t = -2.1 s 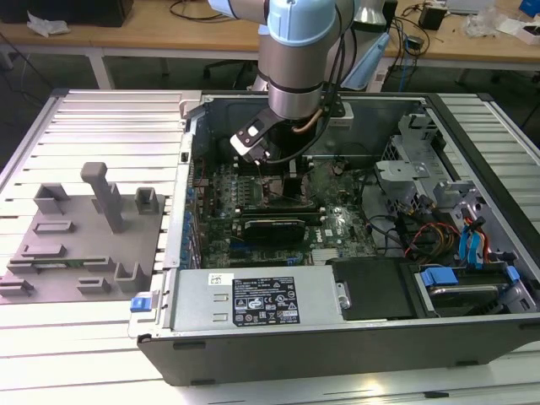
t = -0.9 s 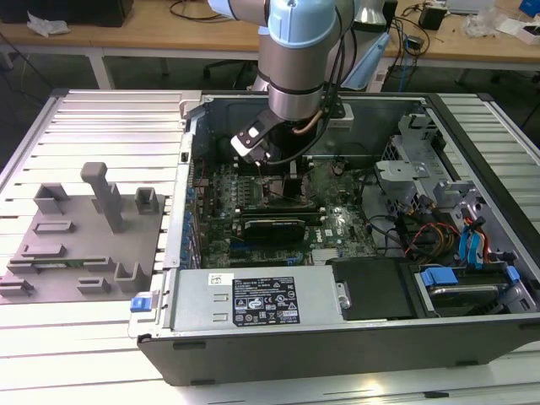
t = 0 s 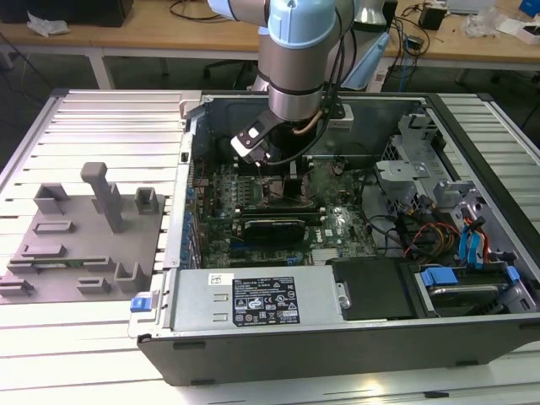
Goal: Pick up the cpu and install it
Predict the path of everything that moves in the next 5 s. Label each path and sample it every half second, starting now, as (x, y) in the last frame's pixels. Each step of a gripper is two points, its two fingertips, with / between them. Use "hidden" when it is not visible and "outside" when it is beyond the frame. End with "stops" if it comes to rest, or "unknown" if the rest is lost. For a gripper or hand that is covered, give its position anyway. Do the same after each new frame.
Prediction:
gripper: (288, 201)/(286, 183) (288, 201)/(286, 183) (288, 202)/(286, 181) (288, 202)/(286, 179) (289, 197)/(287, 175) (289, 195)/(287, 178) (288, 190)/(288, 184) stops

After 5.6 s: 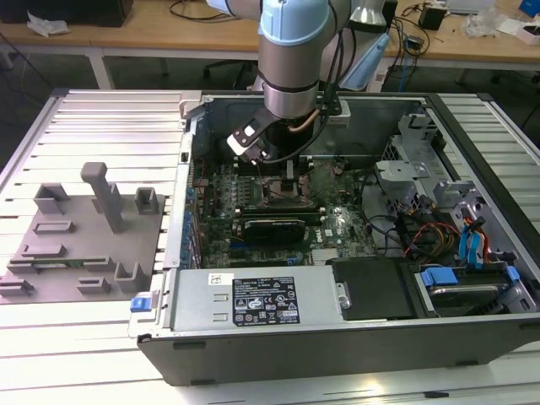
gripper: (286, 190)/(286, 190) (286, 189)/(286, 189) (287, 181)/(287, 180) (288, 176)/(288, 176) (287, 175)/(287, 175) stops

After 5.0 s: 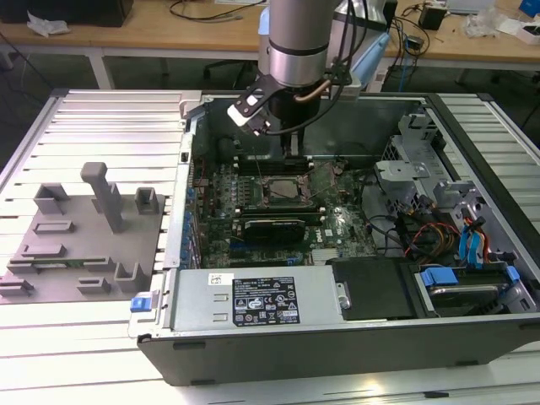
gripper: (288, 171)/(288, 171) (296, 171)/(296, 171) (304, 171)/(304, 171) (312, 171)/(312, 171) (314, 170)/(314, 170) (315, 167)/(315, 167) (323, 167)/(323, 166) (336, 166)/(335, 166) (343, 167)/(343, 166) (345, 170)/(345, 169) (341, 175)/(341, 174)

